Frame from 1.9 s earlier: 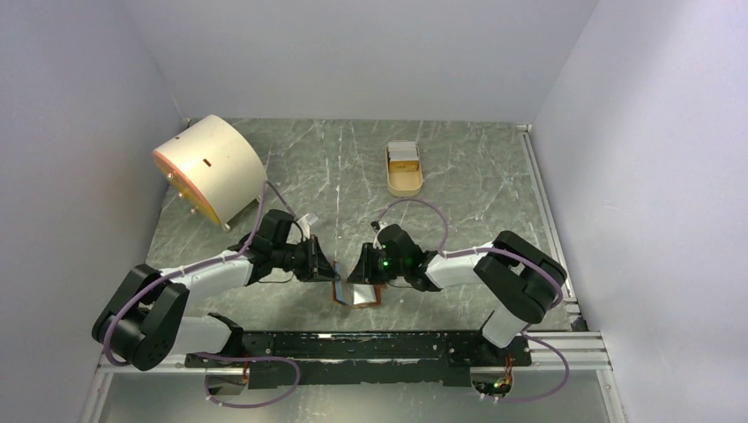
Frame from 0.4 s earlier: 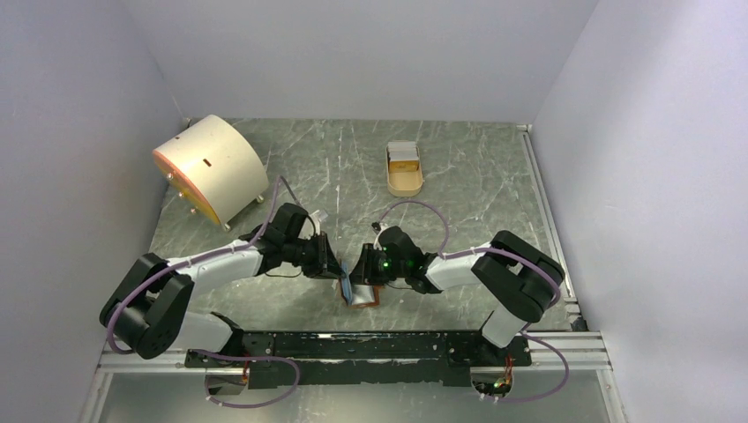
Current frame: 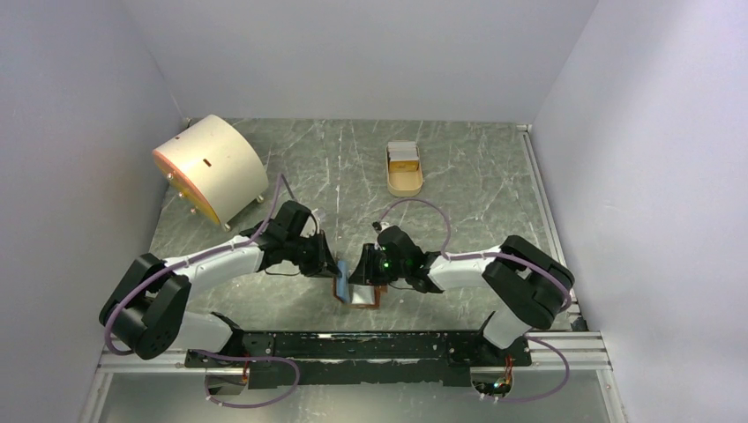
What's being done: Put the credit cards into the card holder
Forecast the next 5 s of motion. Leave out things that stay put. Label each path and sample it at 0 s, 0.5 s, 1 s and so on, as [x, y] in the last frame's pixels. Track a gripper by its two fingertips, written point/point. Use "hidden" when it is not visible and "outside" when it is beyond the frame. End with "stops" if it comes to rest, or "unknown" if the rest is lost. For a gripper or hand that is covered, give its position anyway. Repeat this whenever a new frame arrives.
robot's left gripper: [341, 275]/[341, 275] [334, 265]/[334, 265] [335, 265]/[335, 264] [325, 269]/[330, 267] [324, 269]/[329, 267] [329, 269]/[329, 269] stops
robot's right gripper: [350, 280]/[356, 280] [358, 276]/[365, 276] [365, 269]/[375, 268] [373, 222]/[396, 219] [412, 170]/[433, 166] [406, 166]/[420, 152] [401, 171]/[409, 152] [400, 169]/[406, 150] [401, 168]/[406, 151] [400, 164]/[404, 153] [400, 162]/[402, 157]

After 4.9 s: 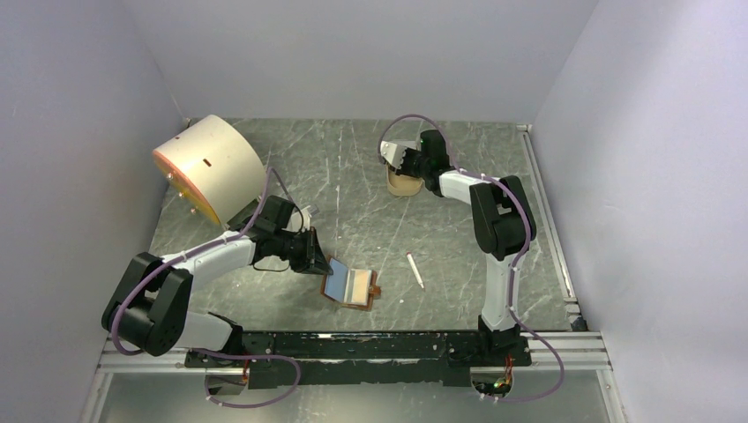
brown card holder with blue sleeves: [351, 285] [351, 285] [351, 284] [352, 279] [358, 267] [355, 275] [354, 276] stops
orange credit card: hidden hidden hidden [401, 164] [396, 169] [382, 223] [372, 246] [361, 268] [358, 275] stops
robot's left gripper: [332, 272]/[332, 272] [332, 272]/[332, 272] [332, 272]/[332, 272] [333, 268]/[333, 268] [339, 257]/[339, 257] [334, 269]/[336, 268] [327, 275]/[331, 272] [327, 275]/[328, 275] stops
robot's right gripper: [400, 162]/[402, 156] [401, 162]/[401, 162] [402, 162]/[402, 162] [406, 151]/[406, 151] [398, 162]/[398, 162] [382, 226]/[382, 226] [361, 255]/[361, 255] [363, 269]/[363, 269] [364, 270]/[364, 270] [361, 273]/[361, 273] [358, 274]/[358, 274]

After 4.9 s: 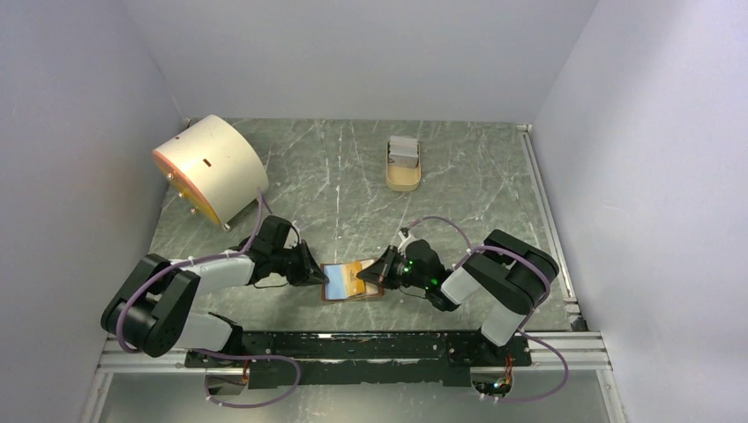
robot's right gripper: [358, 274]/[358, 274] [358, 273]/[361, 275] [362, 271]/[365, 272] [354, 277]/[358, 277] [347, 262]/[358, 263] [335, 256]/[346, 256] [328, 260]/[337, 260] [331, 253]/[343, 252] [333, 260]/[344, 258] [334, 263]/[345, 261] [349, 261]/[366, 263]

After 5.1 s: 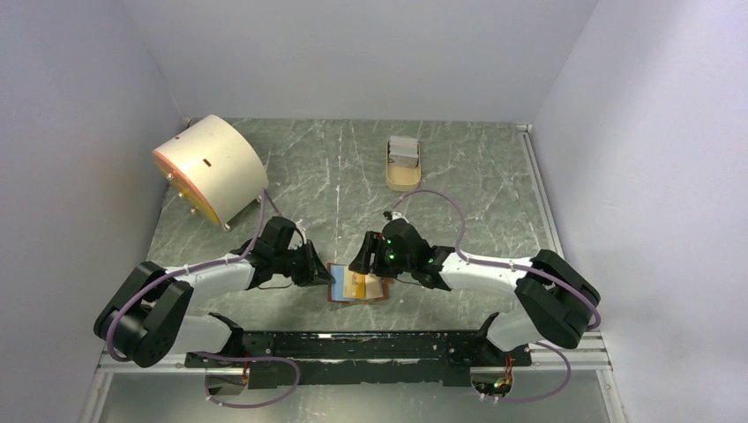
robot's right gripper: [351, 266]/[368, 268] [349, 272]/[367, 275] [341, 273]/[356, 277] [349, 275]/[366, 279] [342, 278]/[358, 282] [345, 282]/[353, 284] stops

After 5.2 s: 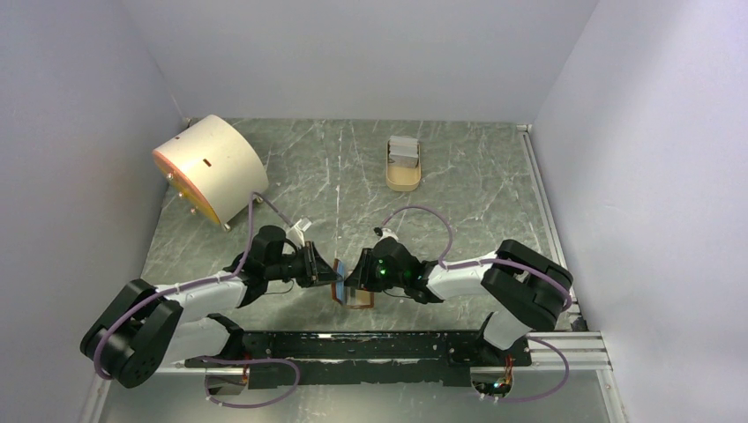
robot's left gripper: [341, 279]/[342, 279] [341, 280]/[342, 279] [340, 279]/[341, 278] [332, 267]/[333, 267] [335, 268]/[336, 267] [332, 274]/[334, 273] stops
robot's right gripper: [345, 282]/[351, 283] [345, 282]/[351, 283] [344, 282]/[351, 282] [351, 275]/[359, 275] [362, 252]/[377, 252] [387, 170]/[409, 166] [407, 162]/[421, 144] [406, 169]/[414, 149] [404, 162]/[411, 142] stops

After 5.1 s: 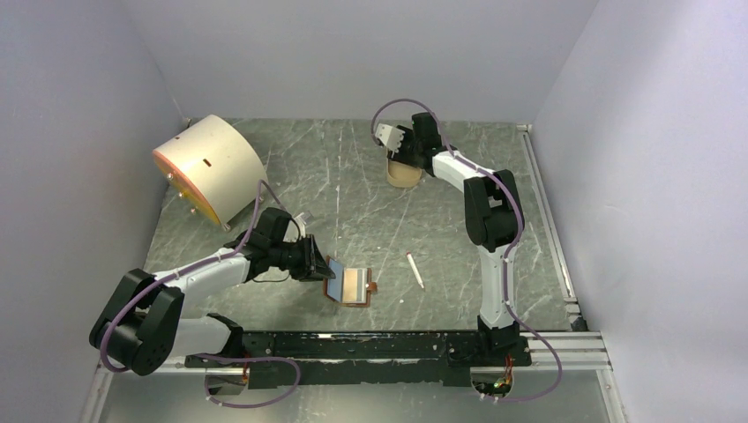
silver patterned credit card: hidden [402, 158] [396, 157] [382, 180] [362, 226] [354, 260] [355, 270] [353, 274] stops
robot's right gripper: [406, 155]/[411, 141] [406, 152]/[408, 147] [406, 152]/[406, 152] [391, 169]/[392, 169] [371, 233]/[371, 233] [363, 264]/[363, 264] [359, 271]/[359, 271] [356, 275]/[357, 275] [352, 279]/[354, 280] stops

